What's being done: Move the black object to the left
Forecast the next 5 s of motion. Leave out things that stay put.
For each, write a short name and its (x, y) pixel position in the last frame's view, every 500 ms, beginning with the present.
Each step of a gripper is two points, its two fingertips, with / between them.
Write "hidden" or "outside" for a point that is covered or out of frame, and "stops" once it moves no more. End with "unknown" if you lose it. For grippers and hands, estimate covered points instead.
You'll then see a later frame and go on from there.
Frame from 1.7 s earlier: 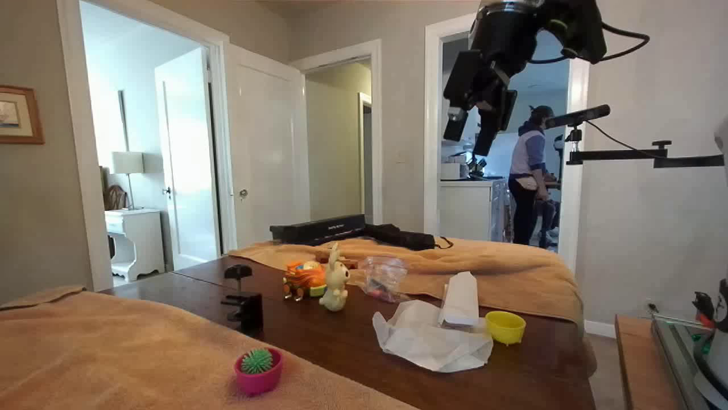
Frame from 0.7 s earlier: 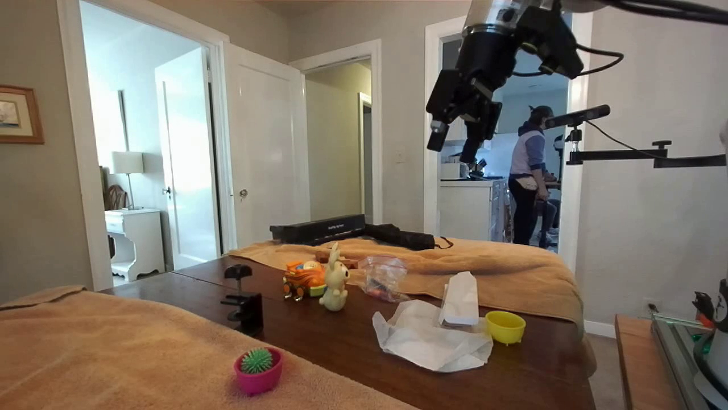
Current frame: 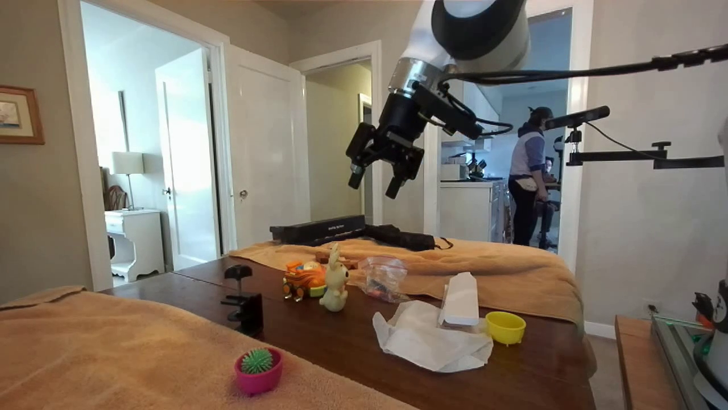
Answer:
gripper: (388, 196)/(353, 187) (381, 200)/(346, 190) (366, 205)/(337, 193) (327, 213)/(299, 203) (315, 223)/(286, 217) (306, 231)/(280, 225) (290, 238)/(270, 240) (254, 246)/(233, 250) (248, 259)/(232, 268) (242, 262)/(230, 271) (241, 265)/(232, 274)

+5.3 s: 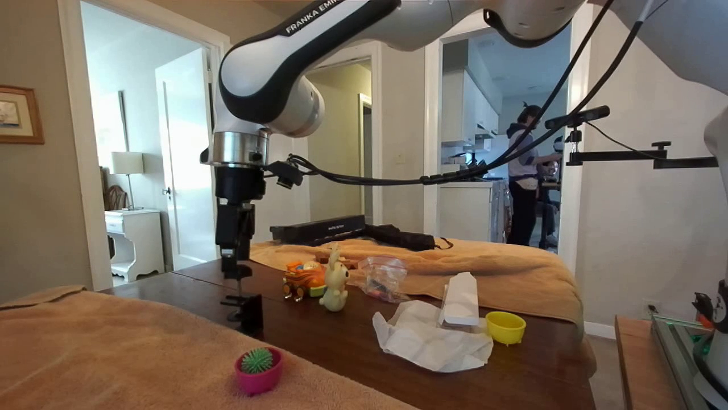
gripper: (243, 259)/(230, 271) (247, 272)/(235, 284) (244, 281)/(238, 287) (235, 280)/(225, 287) (234, 281)/(219, 288) (237, 282)/(219, 288) (243, 271)/(211, 282) (264, 259)/(240, 272) (266, 254)/(257, 266) (251, 259)/(241, 270) (236, 270)/(227, 281)

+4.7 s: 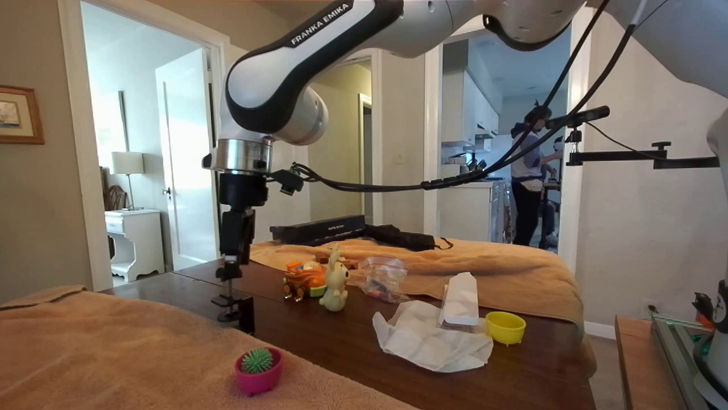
black clamp: (234, 303) (234, 303) (226, 301) (219, 301) (214, 303) (208, 305) stops
gripper: (243, 264)/(233, 276) (233, 275)/(226, 283) (229, 273)/(222, 281) (223, 274)/(206, 281) (222, 278)/(198, 283) (220, 285)/(191, 286) (228, 283)/(187, 284) (243, 269)/(191, 273) (262, 258)/(235, 266) (228, 260)/(214, 273) (211, 284)/(204, 299)

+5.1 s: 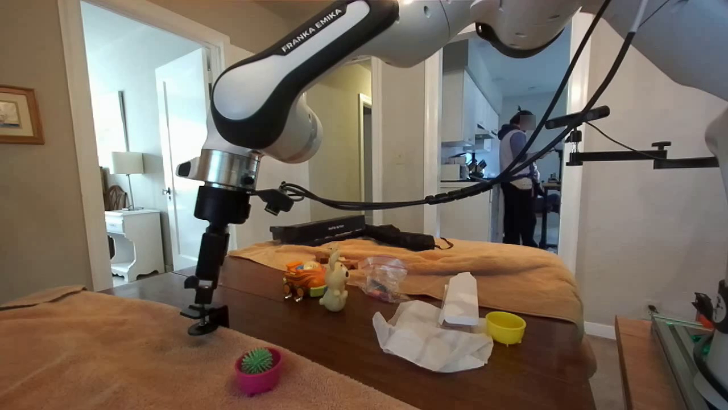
gripper: (210, 287)/(204, 301) (205, 284)/(200, 296) (202, 279)/(195, 293) (198, 286)/(194, 295) (197, 280)/(186, 291) (200, 279)/(180, 288) (204, 280)/(179, 287) (208, 283)/(171, 291) (220, 242)/(165, 249) (287, 203)/(241, 195) (341, 204)/(310, 197)

